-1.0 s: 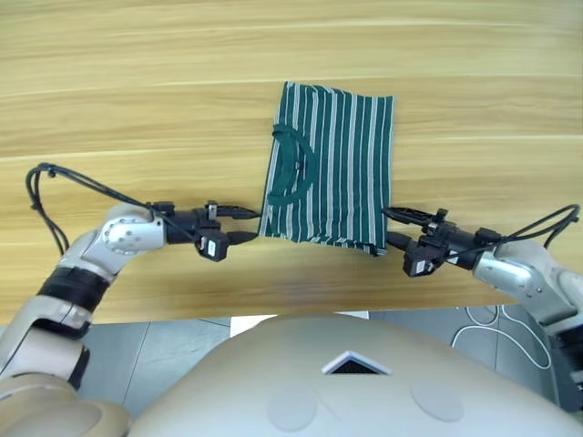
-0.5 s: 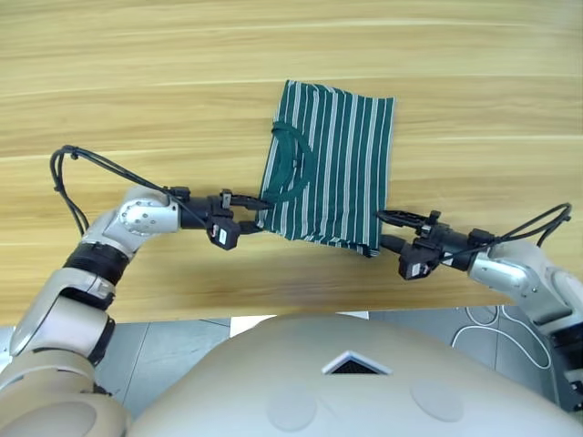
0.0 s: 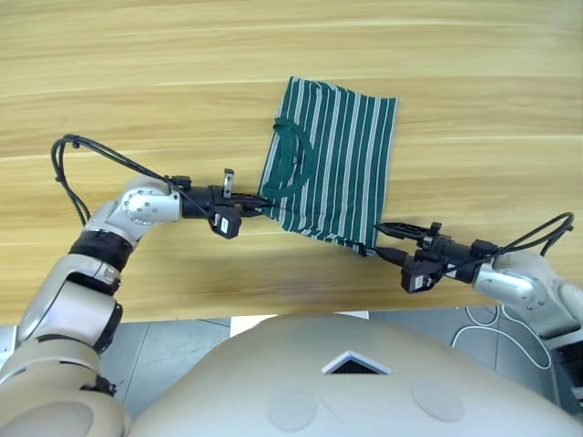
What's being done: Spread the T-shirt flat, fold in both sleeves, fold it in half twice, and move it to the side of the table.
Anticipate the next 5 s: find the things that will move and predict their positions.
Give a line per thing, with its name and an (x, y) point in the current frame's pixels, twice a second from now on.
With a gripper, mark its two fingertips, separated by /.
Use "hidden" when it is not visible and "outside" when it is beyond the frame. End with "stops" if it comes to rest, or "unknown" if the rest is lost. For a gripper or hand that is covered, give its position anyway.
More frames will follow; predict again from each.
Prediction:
green striped T-shirt: (331, 166) (328, 161) (324, 161) (318, 168) (315, 156) (320, 131) (322, 119) (321, 119) (321, 119) (312, 118) (299, 117)
left gripper: (274, 203)/(271, 209) (271, 205)/(268, 211) (269, 210)/(267, 216) (271, 220)/(268, 227) (266, 182)/(263, 191) (265, 123)/(262, 133) (261, 98)/(265, 114) (270, 75)/(281, 108) (303, 35)/(317, 88) (335, 28)/(338, 83) (291, 35)/(302, 86)
right gripper: (374, 227)/(372, 249) (373, 227)/(373, 239) (372, 225)/(374, 233) (372, 222)/(374, 231) (379, 173)/(380, 183) (389, 98)/(387, 110) (384, 63)/(376, 83) (372, 64)/(357, 95) (381, 84)/(363, 110) (351, 87)/(341, 117) (334, 88)/(326, 117)

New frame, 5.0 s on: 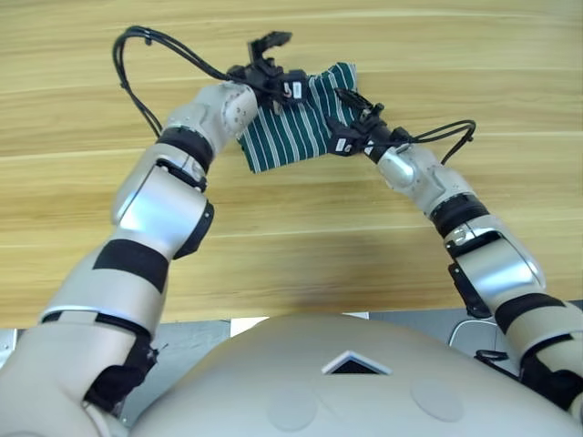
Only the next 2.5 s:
green striped T-shirt: (299, 117) (291, 117) (312, 112) (419, 103) (538, 143) (542, 148)
left gripper: (291, 35)/(302, 86) outside (139, 28)/(91, 36) (134, 57)/(92, 70) (137, 78)/(96, 90) (231, 85)/(188, 76)
right gripper: (334, 88)/(326, 117) (332, 41)/(308, 73) (292, 84)/(275, 105) (412, 76)/(402, 84) (494, 107)/(478, 119) (343, 70)/(321, 83)

